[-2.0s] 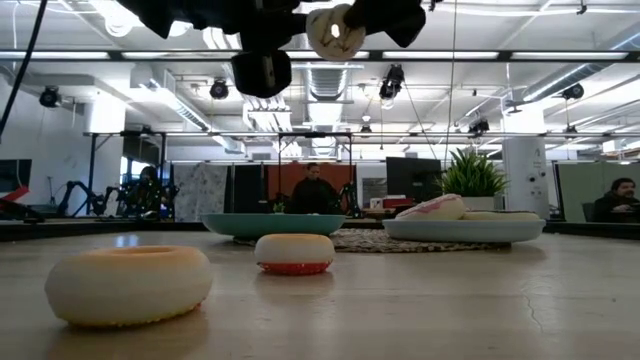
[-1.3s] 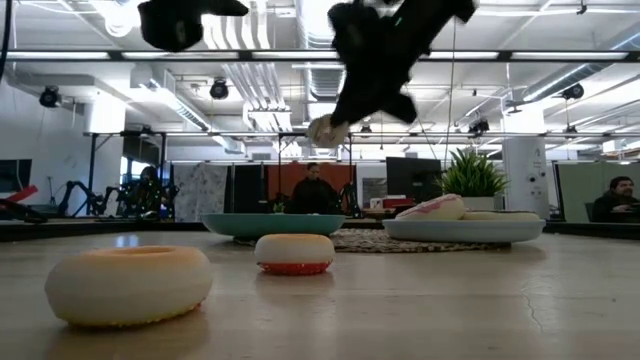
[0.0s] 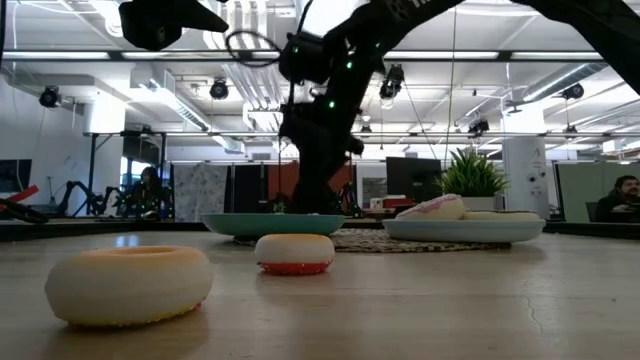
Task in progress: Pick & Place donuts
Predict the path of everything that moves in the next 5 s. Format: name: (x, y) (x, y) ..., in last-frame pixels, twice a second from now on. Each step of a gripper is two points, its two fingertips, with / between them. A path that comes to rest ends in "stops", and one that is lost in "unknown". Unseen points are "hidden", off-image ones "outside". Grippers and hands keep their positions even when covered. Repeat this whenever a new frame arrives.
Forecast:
red frosted donut: (295, 254) (295, 254) (295, 254) (295, 254) (295, 254) (295, 254) (296, 255) (293, 241) (303, 84) (289, 5) (289, 7)
robot's left gripper: (226, 21)/outside (225, 15)/outside (226, 19)/outside (221, 21)/outside (197, 10)/outside outside (171, 3)/outside (170, 13)/outside (165, 19)/outside (221, 1)/outside (238, 3)/outside
robot's right gripper: (302, 190)/(313, 189) (343, 116)/(345, 121) (402, 111)/(381, 120) (367, 153)/(339, 159) (282, 227)/(282, 219) (275, 228)/(284, 225) (290, 261)/(297, 254) (284, 247)/(289, 247) (286, 65)/(286, 65) outside outside

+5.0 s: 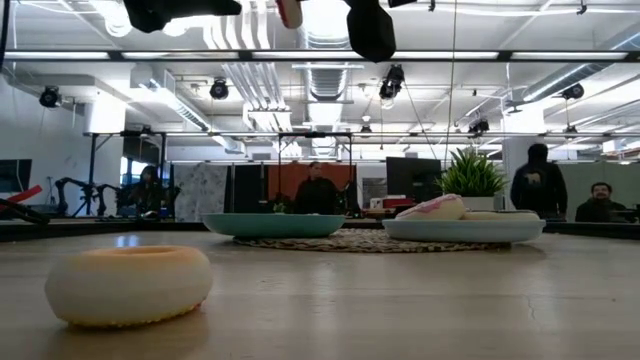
red frosted donut: (289, 7) (288, 2) (288, 3) (289, 3) (291, 4) (289, 15) (269, 106) (266, 162) (269, 204) hidden hidden
robot's left gripper: (238, 3)/outside (253, 11)/outside (269, 5)/outside (274, 2)/outside (285, 5)/outside (286, 9)/(286, 9) (263, 97)/(263, 97) (268, 190)/(268, 190) (260, 215)/(259, 217) (262, 179)/(261, 181) (134, 100)/(117, 95)
robot's right gripper: outside outside outside outside outside outside/(301, 7) outside outside stops

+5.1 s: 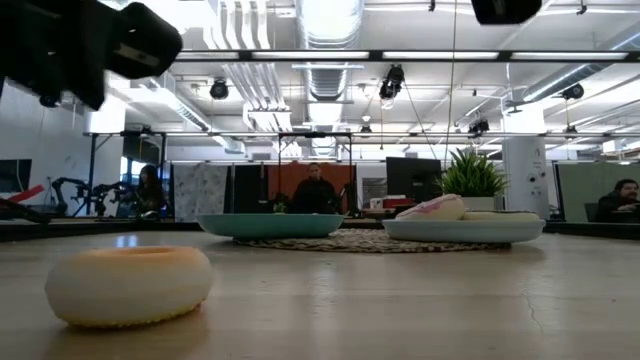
yellow frosted donut: (129, 286) (129, 286) (130, 286) (131, 285) (132, 285) (147, 178) hidden hidden hidden hidden hidden
robot's left gripper: (102, 95)/(79, 90) outside (133, 178)/(90, 187) (130, 198)/(21, 214) (129, 290)/(69, 315) (154, 174)/(154, 173) outside outside outside outside outside

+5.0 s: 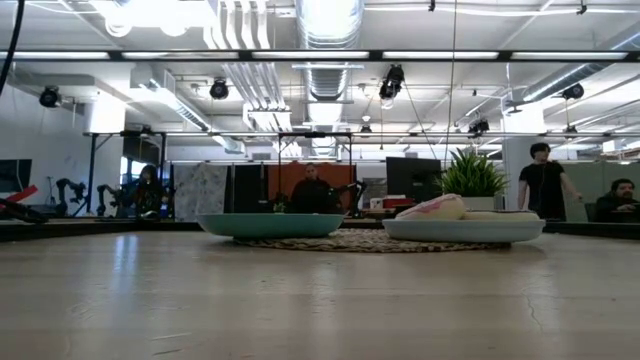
yellow frosted donut: hidden (344, 6) (340, 74) (335, 143) (331, 211) (326, 211) (321, 211) (297, 203) (289, 209) (296, 212) (291, 214)
teal plate: (270, 226) (270, 226) (270, 226) (270, 226) (270, 226) (270, 226) (272, 226) (269, 226) (258, 226) stops
robot's right gripper: outside outside (311, 118)/(311, 119) (312, 186)/(313, 187) (323, 211)/(331, 215) (318, 204)/(330, 209) (328, 209)/(328, 209) (306, 206)/(306, 206) (307, 209)/(318, 214) (300, 189)/(313, 195) (302, 206)/(316, 211)

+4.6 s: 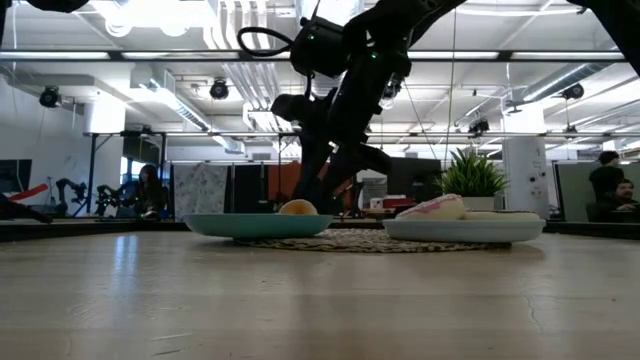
red frosted donut: hidden hidden hidden hidden hidden hidden hidden hidden hidden (265, 161) (279, 48)
robot's left gripper: outside outside outside (146, 13)/outside (243, 95)/(245, 84) (264, 181)/(268, 171) (276, 206)/(278, 200) (272, 217)/(274, 211) (276, 214)/(276, 213) (268, 152)/(268, 152) (270, 25)/(270, 25)
robot's right gripper: (301, 191)/(314, 197) (298, 210)/(314, 215) (258, 175)/(276, 189) (297, 131)/(314, 143) (384, 113)/(394, 121) (492, 96)/(498, 107) (490, 110)/(498, 119) (485, 115)/(493, 123) (485, 125)/(494, 131) (474, 121)/(482, 130) (359, 46)/(363, 72)

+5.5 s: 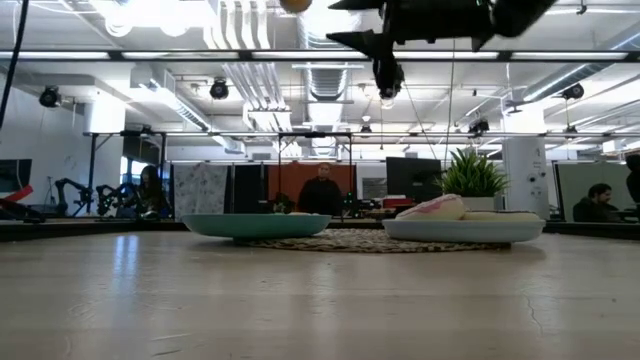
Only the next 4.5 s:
red frosted donut: (295, 1) hidden hidden hidden (319, 0) (324, 41) (287, 119) (258, 185) (254, 207) (258, 211)
robot's left gripper: outside outside outside outside outside outside outside outside (175, 4)/outside (167, 16)/(176, 7)
robot's right gripper: (324, 9)/(324, 33) outside/(322, 9) outside/(321, 8) outside/(322, 10) outside/(321, 6) (329, 34)/(329, 35) (295, 115)/(295, 115) (265, 201)/(265, 200) (260, 203)/(261, 202) (266, 214)/(266, 212)

